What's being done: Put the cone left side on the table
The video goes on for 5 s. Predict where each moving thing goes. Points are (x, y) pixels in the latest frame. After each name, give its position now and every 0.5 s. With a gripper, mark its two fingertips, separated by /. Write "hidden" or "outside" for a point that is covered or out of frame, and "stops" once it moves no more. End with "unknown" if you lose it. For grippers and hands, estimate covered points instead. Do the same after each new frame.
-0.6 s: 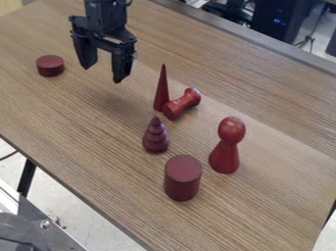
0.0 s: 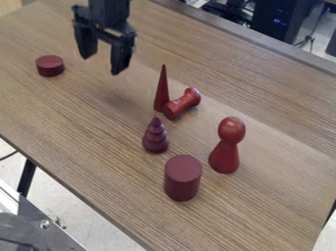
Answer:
slender red cone: (162, 92) (162, 92) (162, 92) (162, 92) (162, 92) (159, 86) (154, 77) (149, 67) (139, 62) (121, 62) (109, 65)
red dumbbell-shaped peg: (182, 103) (182, 103) (182, 103) (182, 103) (182, 103) (183, 104) (185, 106) (188, 107) (186, 106) (178, 102) (174, 100)
black robot gripper: (87, 57)/(117, 73) (115, 33)/(146, 50) (144, 9)/(175, 27) (149, 32)/(180, 49) (147, 54)/(177, 70) (143, 59)/(169, 73) (141, 56)/(160, 65) (139, 52)/(151, 57) (131, 51)/(139, 53) (114, 51)/(123, 54) (103, 55)/(112, 57)

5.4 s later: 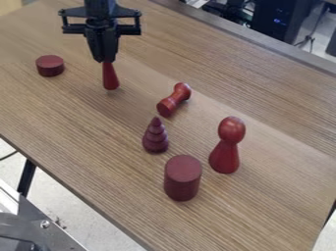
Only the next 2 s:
slender red cone: (108, 70) (101, 71) (94, 72) (102, 73) (103, 73)
black robot gripper: (101, 61)/(110, 61) (92, 63)/(101, 63) (88, 63)/(97, 64) (93, 67)/(112, 68) (72, 55)/(114, 55)

